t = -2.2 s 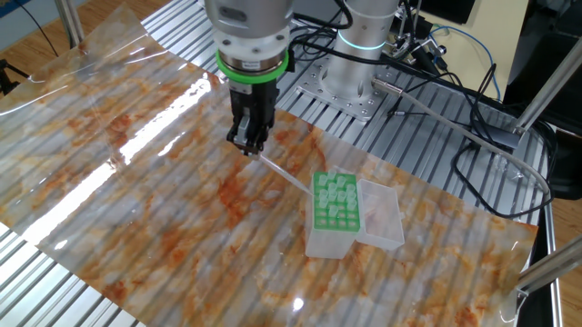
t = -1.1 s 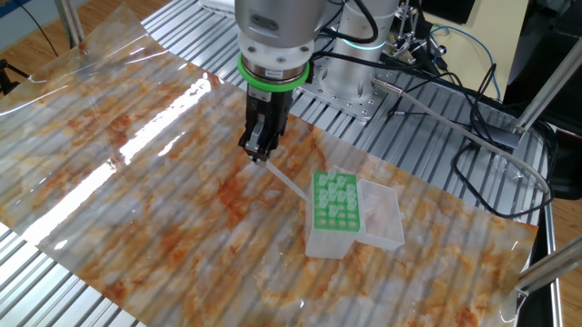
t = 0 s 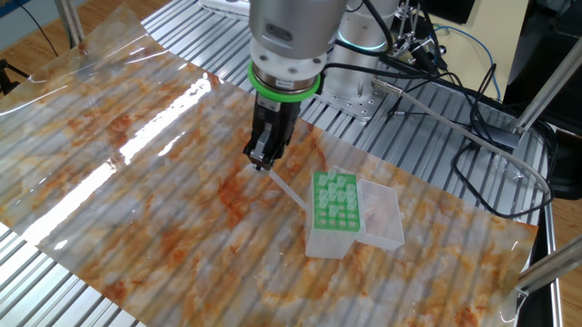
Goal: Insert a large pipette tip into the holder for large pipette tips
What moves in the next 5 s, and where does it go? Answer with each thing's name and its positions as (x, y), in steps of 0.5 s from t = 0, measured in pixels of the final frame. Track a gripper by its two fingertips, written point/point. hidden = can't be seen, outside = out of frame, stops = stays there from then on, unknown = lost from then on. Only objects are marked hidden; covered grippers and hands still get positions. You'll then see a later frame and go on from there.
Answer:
large translucent pipette tip: (284, 187) (284, 189) (284, 189) (285, 189) (286, 190) (290, 189) (292, 190) (295, 190) stops
gripper: (264, 171)/(267, 166) (264, 170)/(267, 166) (265, 170)/(268, 166) (266, 169)/(269, 165) (270, 168)/(273, 164) (273, 168)/(276, 164) (276, 169)/(279, 165) (279, 170)/(281, 166) stops

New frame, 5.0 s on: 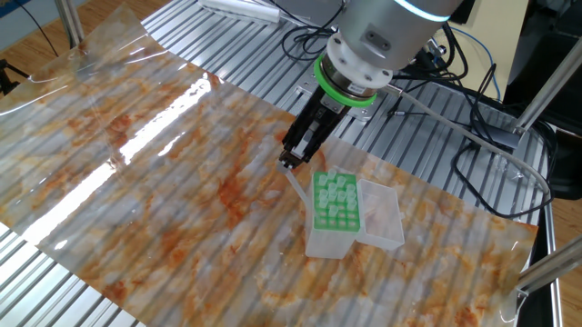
gripper: (282, 168)/(284, 164) (286, 166)/(288, 162) (287, 164)/(289, 160) (289, 164)/(291, 160) (288, 163)/(290, 159) (289, 163)/(291, 159) (290, 162)/(292, 159) stops

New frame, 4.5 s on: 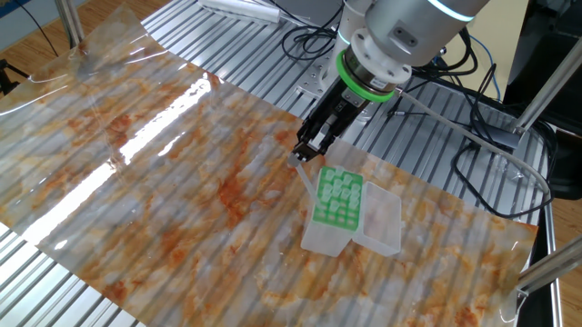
gripper: (294, 161)/(296, 157) (294, 161)/(296, 158) (294, 161)/(296, 157) (294, 161)/(296, 157) (294, 161)/(296, 157) (293, 163)/(297, 156) (294, 159)/(297, 152) (293, 157)/(297, 150) (294, 157)/(297, 149) (293, 155)/(296, 147) (290, 150)/(293, 142)

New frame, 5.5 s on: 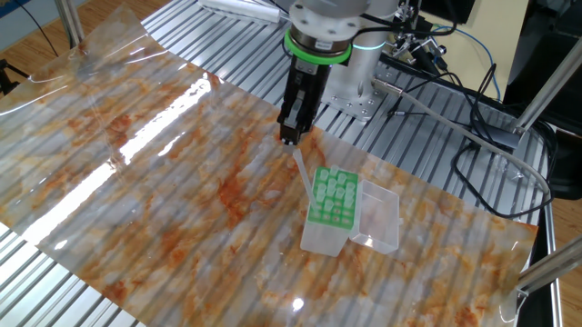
gripper: (290, 149)/(293, 142) (289, 150)/(293, 144) (286, 152)/(291, 146) (286, 156)/(291, 150) (287, 157)/(292, 150) (289, 159)/(299, 146) (290, 161)/(301, 148) (291, 162)/(302, 149) (293, 163)/(301, 153) (297, 158)/(299, 155) (299, 157)/(301, 153)

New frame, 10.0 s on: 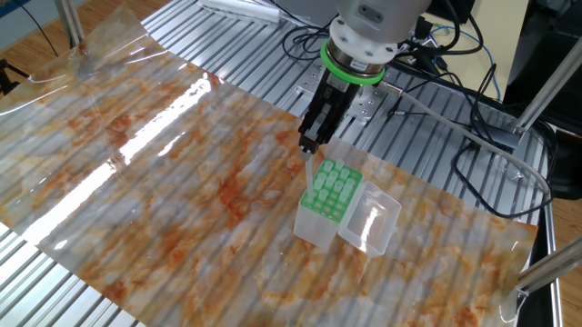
large translucent pipette tip: (309, 175) (309, 175) (312, 179) (315, 183) (315, 186) (314, 190) (312, 199) (308, 214) stops
gripper: (305, 156)/(308, 153) (305, 156)/(308, 152) (306, 157)/(309, 153) (315, 163)/(317, 159) (314, 166)/(317, 162) (315, 170)/(317, 167) (315, 171)/(318, 165) (313, 175)/(321, 161) (312, 171)/(314, 164) (300, 170)/(300, 170) (286, 172)/(286, 172)

